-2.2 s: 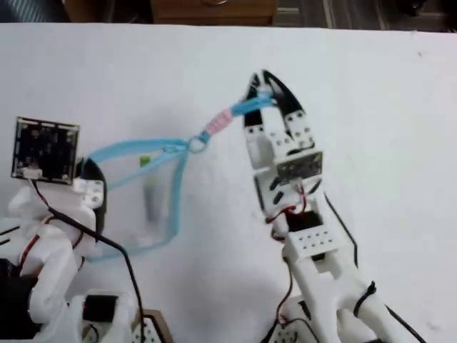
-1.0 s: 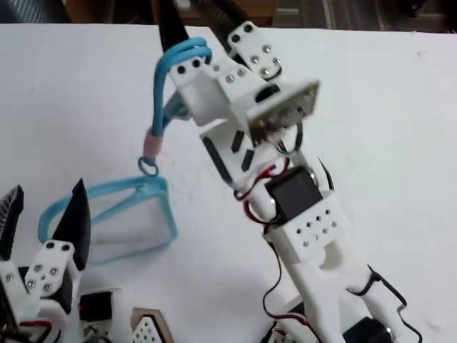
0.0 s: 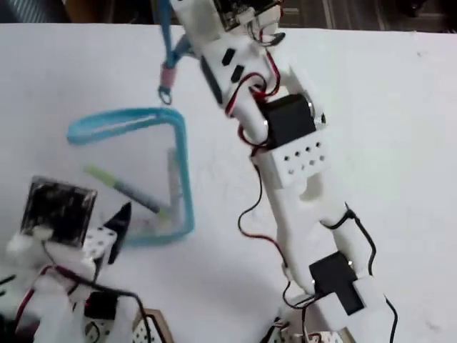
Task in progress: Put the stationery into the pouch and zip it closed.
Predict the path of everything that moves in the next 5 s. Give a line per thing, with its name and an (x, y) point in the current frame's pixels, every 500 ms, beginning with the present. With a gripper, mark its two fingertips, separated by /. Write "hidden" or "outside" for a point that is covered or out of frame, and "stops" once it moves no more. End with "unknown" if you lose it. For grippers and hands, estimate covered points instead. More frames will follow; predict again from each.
clear pouch with blue zipper: (136, 174) (154, 168) (159, 176) (165, 184) (171, 194) (179, 204) (177, 211) (160, 213) (143, 214) (110, 177) (129, 156)
green-capped marker: (129, 191) (141, 183) hidden hidden hidden hidden hidden hidden hidden (129, 192) (141, 179)
pink patterned eraser: (149, 227) (157, 222) hidden hidden hidden hidden hidden hidden hidden (152, 213) (151, 211)
left gripper: (82, 197)/(131, 202) (114, 157)/(164, 164) (122, 131)/(168, 138) (131, 105)/(172, 113) (114, 102)/(159, 108) (60, 133)/(119, 135) (34, 162)/(100, 162) (50, 187)/(114, 190) (66, 212)/(127, 217) (22, 247)/(94, 240) (8, 219)/(65, 202)
right gripper: (163, 0)/(177, 0) (213, 0)/(227, 0) (195, 0)/(210, 0) (178, 0)/(192, 0) (155, 0)/(169, 0) (123, 0)/(135, 0) (90, 2)/(100, 1) (56, 8)/(63, 5) (21, 13)/(27, 8) (38, 3)/(45, 0) (66, 0)/(74, 0)

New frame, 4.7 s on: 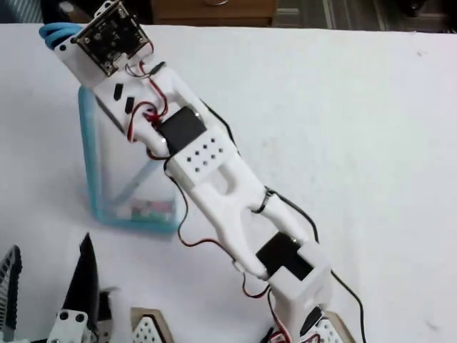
clear pouch with blue zipper: (130, 157) (128, 156) (140, 159) (156, 163) (161, 168) (149, 174) (125, 199) (120, 211) (124, 202) (131, 190) (142, 178)
green-capped marker: (139, 180) (143, 179) (151, 184) (160, 190) (166, 194) hidden hidden (141, 219) (151, 208) (159, 200) hidden
pink patterned eraser: (150, 210) (151, 211) hidden hidden hidden hidden hidden hidden hidden (174, 200) hidden
left gripper: (16, 245)/(88, 232) (3, 202)/(49, 182) (37, 179)/(81, 170) (83, 161)/(130, 168) (107, 153)/(157, 169) (97, 157)/(150, 175) (65, 173)/(118, 193) (52, 188)/(99, 209) (53, 171)/(94, 196) (47, 156)/(91, 178) (25, 155)/(88, 164)
right gripper: (39, 0)/(46, 0) (84, 0)/(92, 0) (107, 0)/(115, 0) (124, 0)/(133, 0) (120, 4)/(129, 3) (84, 14)/(92, 9) (76, 26)/(84, 21) (94, 26)/(102, 21) (104, 26)/(111, 21) (122, 22)/(129, 18) (157, 12)/(164, 10)

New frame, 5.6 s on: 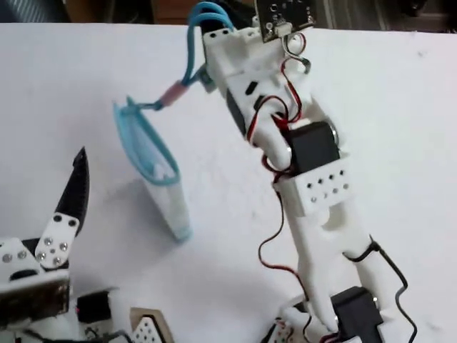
clear pouch with blue zipper: (155, 164) (146, 167) (160, 161) (169, 157) (169, 156) (171, 151) (177, 148) (205, 154) (216, 156) (225, 166) (228, 164)
left gripper: (0, 154)/(84, 146) (0, 144)/(50, 127) (8, 132)/(41, 118) (46, 145)/(100, 148) (86, 189)/(137, 197) (121, 167)/(162, 175) (144, 148)/(176, 156) (116, 144)/(152, 148) (165, 171)/(200, 185) (196, 191)/(234, 215) (202, 203)/(230, 229)
right gripper: (199, 0)/(206, 0) (185, 0)/(193, 0) (192, 0)/(200, 0) (204, 0)/(211, 0) (202, 0)/(210, 0) (194, 0)/(202, 0) (189, 0)/(197, 0) (198, 0)/(207, 0) (254, 0)/(264, 0) (282, 0)/(293, 0) (261, 0)/(271, 0)

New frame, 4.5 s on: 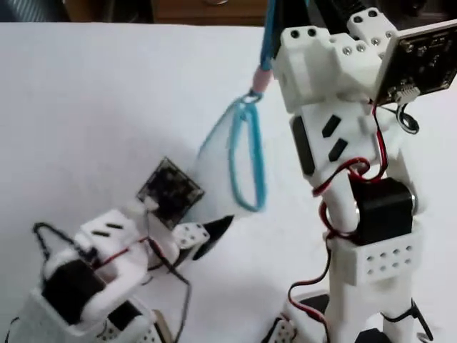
clear pouch with blue zipper: (225, 166) (228, 164) (219, 161) (219, 161) (214, 151) (212, 143) (208, 149) (206, 146) (225, 154) (216, 158) (172, 188)
green-capped marker: hidden hidden hidden hidden hidden (218, 172) hidden hidden (208, 179) hidden hidden
left gripper: (196, 191)/(234, 215) (202, 203)/(230, 229) (223, 205)/(246, 227) (236, 209)/(260, 234) (227, 188)/(234, 195) (175, 157)/(182, 162) (141, 128)/(148, 130) (108, 136)/(113, 136) (123, 165)/(129, 168) (130, 168)/(151, 180) (131, 172)/(166, 186)
right gripper: (282, 0)/(293, 0) (261, 0)/(271, 0) (243, 0)/(253, 0) (243, 0)/(253, 0) (243, 0)/(253, 0) (236, 0)/(247, 0) (205, 0)/(215, 0) (186, 0)/(196, 0) (204, 0)/(216, 0) (197, 2)/(209, 1) (182, 9)/(191, 4)

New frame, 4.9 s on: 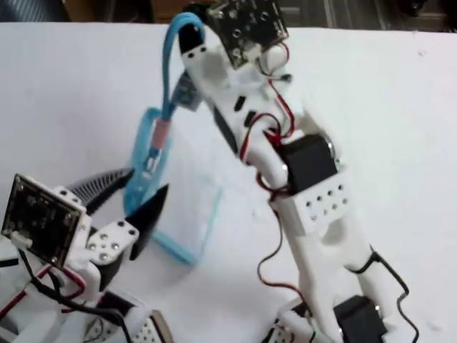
clear pouch with blue zipper: (171, 189) (175, 182) (171, 175) (175, 171) (177, 168) (177, 168) (178, 167) (180, 165) (187, 189) (172, 198) (165, 195)
left gripper: (134, 169)/(169, 184) (119, 183)/(154, 196) (114, 197)/(156, 207) (94, 181)/(139, 188) (84, 171)/(130, 177) (109, 172)/(152, 185) (120, 159)/(158, 169) (144, 164)/(164, 171) (162, 182)/(174, 187) (136, 204)/(153, 210) (121, 204)/(141, 210)
right gripper: (180, 11)/(189, 5) (192, 0)/(201, 0) (204, 0)/(221, 0) (218, 0)/(241, 0) (229, 0)/(257, 0) (229, 0)/(256, 0) (228, 0)/(253, 0) (228, 0)/(253, 0) (230, 0)/(255, 0) (248, 0)/(271, 0) (285, 0)/(306, 0)

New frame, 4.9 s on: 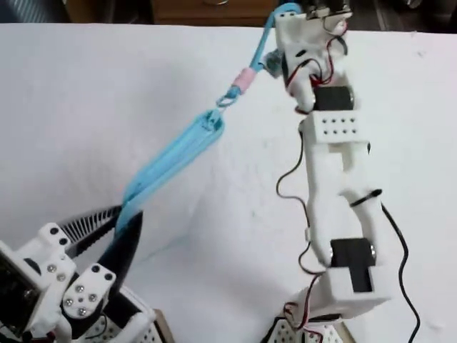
clear pouch with blue zipper: (166, 197) (162, 192) (152, 183) (138, 161) (138, 134) (136, 115) (121, 112) (143, 142) (148, 151) (153, 144) (159, 136)
left gripper: (123, 205)/(142, 211) (118, 201)/(137, 206) (110, 189)/(128, 193) (105, 161)/(120, 164) (113, 134)/(125, 135) (123, 110)/(132, 112) (143, 106)/(151, 110) (179, 134)/(187, 138) (184, 148)/(191, 151) (172, 132)/(190, 139) (160, 115)/(189, 124)
right gripper: (282, 0)/(303, 0) (291, 0)/(314, 0) (297, 8)/(327, 1) (284, 43)/(335, 18) (254, 95)/(324, 59) (235, 148)/(320, 104) (275, 165)/(362, 137) (277, 165)/(365, 138) (276, 162)/(364, 136) stops

